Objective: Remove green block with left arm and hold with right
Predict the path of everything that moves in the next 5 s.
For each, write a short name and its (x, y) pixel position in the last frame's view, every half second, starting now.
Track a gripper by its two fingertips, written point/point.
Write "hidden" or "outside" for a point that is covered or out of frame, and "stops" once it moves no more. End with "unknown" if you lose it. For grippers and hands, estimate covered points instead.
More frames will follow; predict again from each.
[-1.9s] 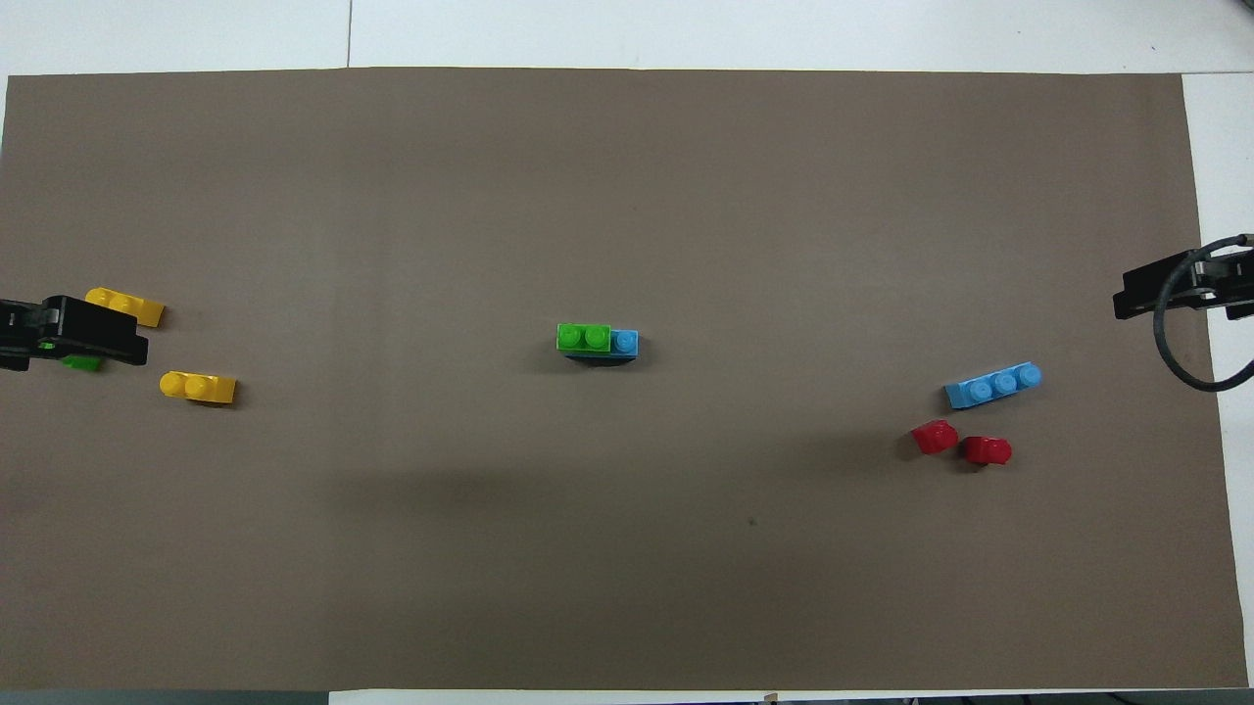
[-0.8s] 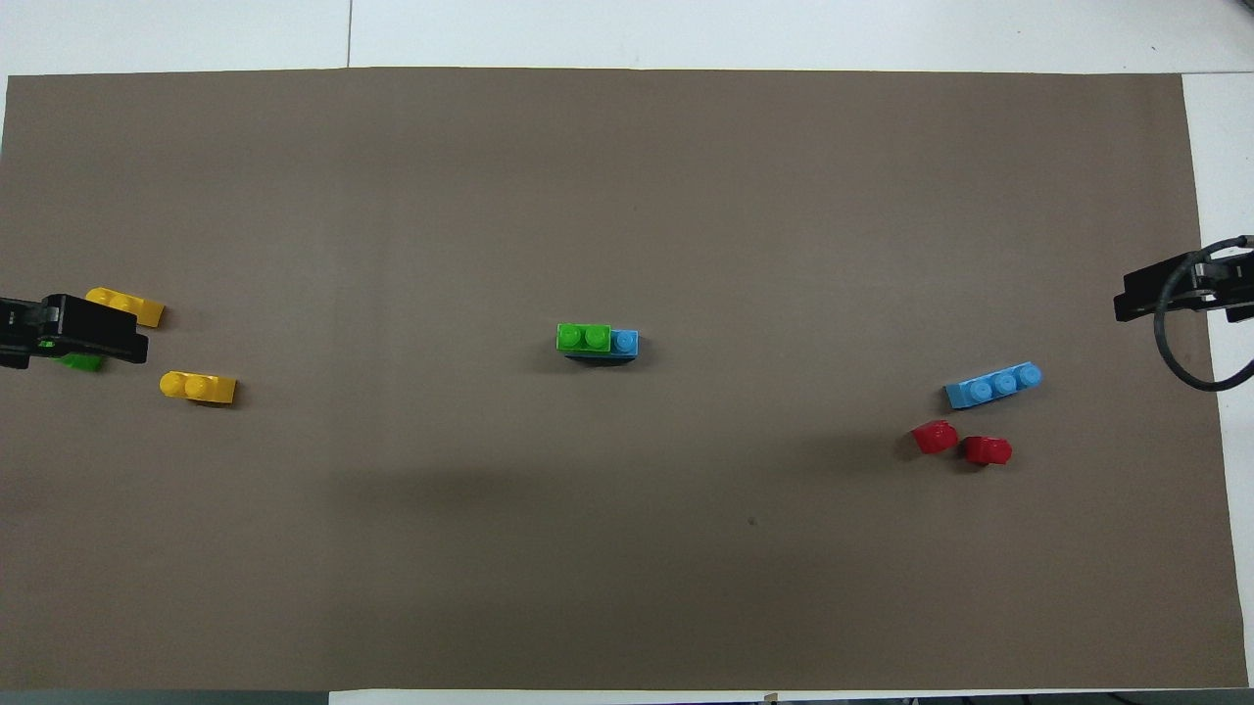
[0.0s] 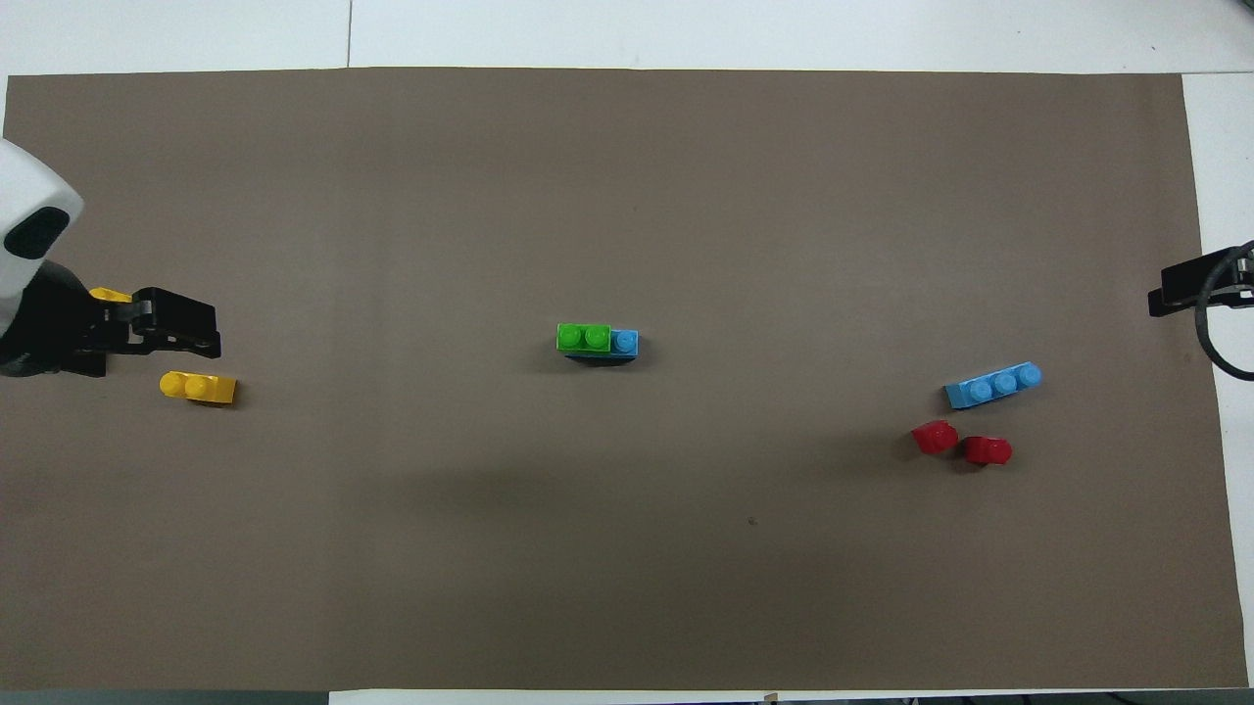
robot's left gripper: (212, 343)/(104, 362) (313, 347)/(219, 399) (422, 330)/(374, 415) (502, 338)/(484, 425) (530, 306)/(527, 387) (549, 292)/(551, 367) (561, 288)/(565, 360) (562, 294)/(565, 365) stops
robot's right gripper: outside/(1160, 302) (1145, 322)/(1068, 261) (978, 326)/(950, 242) (863, 343)/(852, 262) (774, 345)/(774, 266) (719, 366)/(716, 293) (694, 373)/(692, 302) (658, 374)/(657, 304) (635, 381)/(635, 313) (631, 383)/(630, 319) (627, 361)/(627, 336)

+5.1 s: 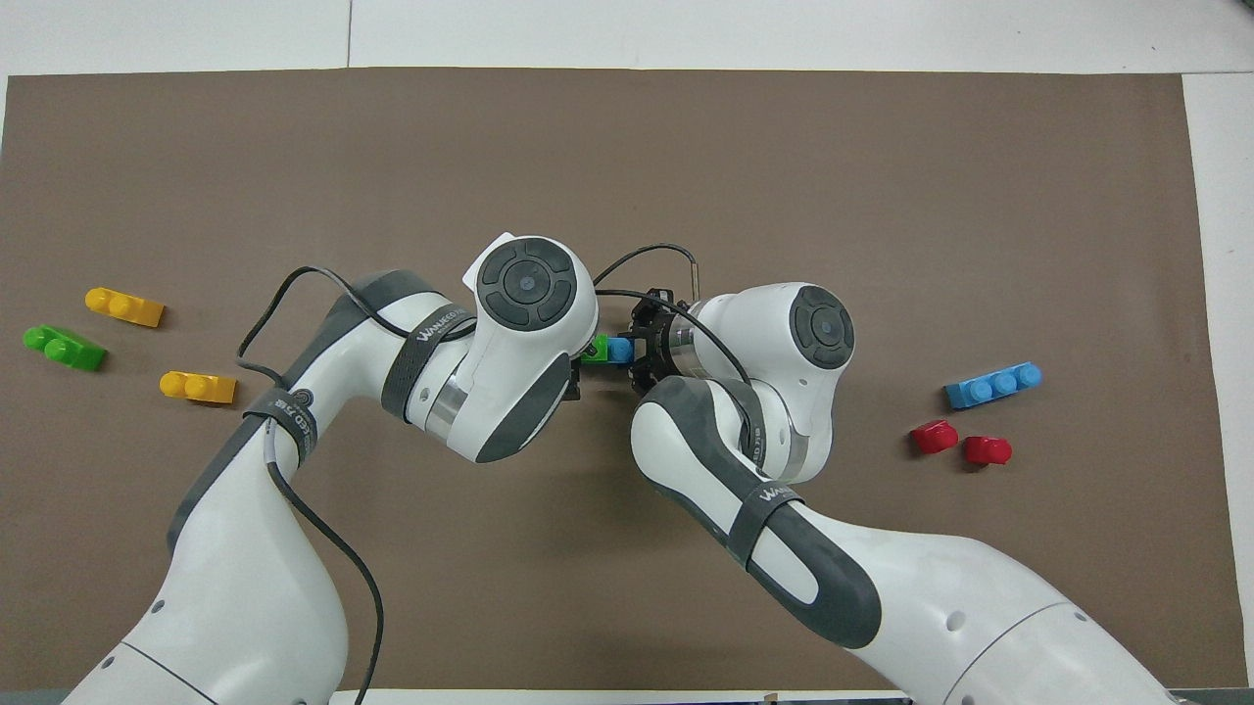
green block: (582, 347) (578, 348) (573, 336) (500, 313) (392, 292) (277, 287) (213, 301) (206, 305) (215, 304) (209, 312) (208, 313)
long blue block: (596, 351) (592, 352) (590, 342) (631, 323) (702, 292) (873, 275) (908, 303) (914, 323) (898, 331) stops
robot's left gripper: (564, 299)/(568, 369) (566, 313)/(569, 358) (567, 322)/(568, 348) (493, 293)/(494, 322) (381, 275)/(377, 304) (270, 269)/(260, 296) (212, 279)/(199, 304) (208, 281)/(193, 304) (220, 279)/(206, 300) (224, 261)/(186, 315) (224, 259)/(185, 315)
robot's right gripper: (625, 362)/(625, 337) (622, 362)/(622, 337) (624, 354)/(624, 329) (622, 355)/(623, 330) (726, 306)/(724, 279) (901, 289)/(896, 262) (930, 318)/(927, 293) (935, 336)/(932, 312) (919, 348)/(915, 315) (955, 343)/(943, 272) (1076, 329)/(1024, 258)

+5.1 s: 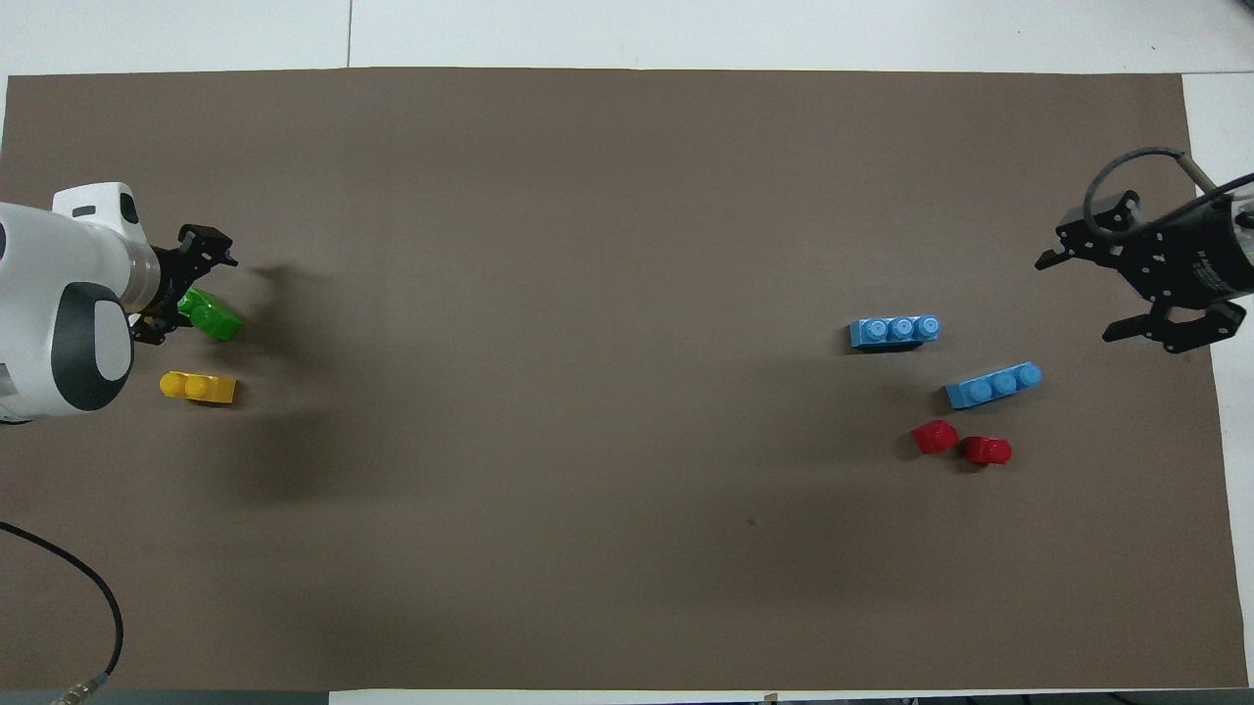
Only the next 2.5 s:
robot's left gripper: (224, 259)/(185, 315) (206, 257)/(162, 314) (176, 273)/(111, 326) (160, 306)/(68, 338) (139, 347)/(33, 355) (142, 347)/(37, 356)
robot's right gripper: (1107, 329)/(1044, 264) (1192, 359)/(1095, 340) (1213, 332)/(1106, 321) (1223, 312)/(1116, 300) (1215, 310)/(1111, 292) (1209, 311)/(1106, 294)

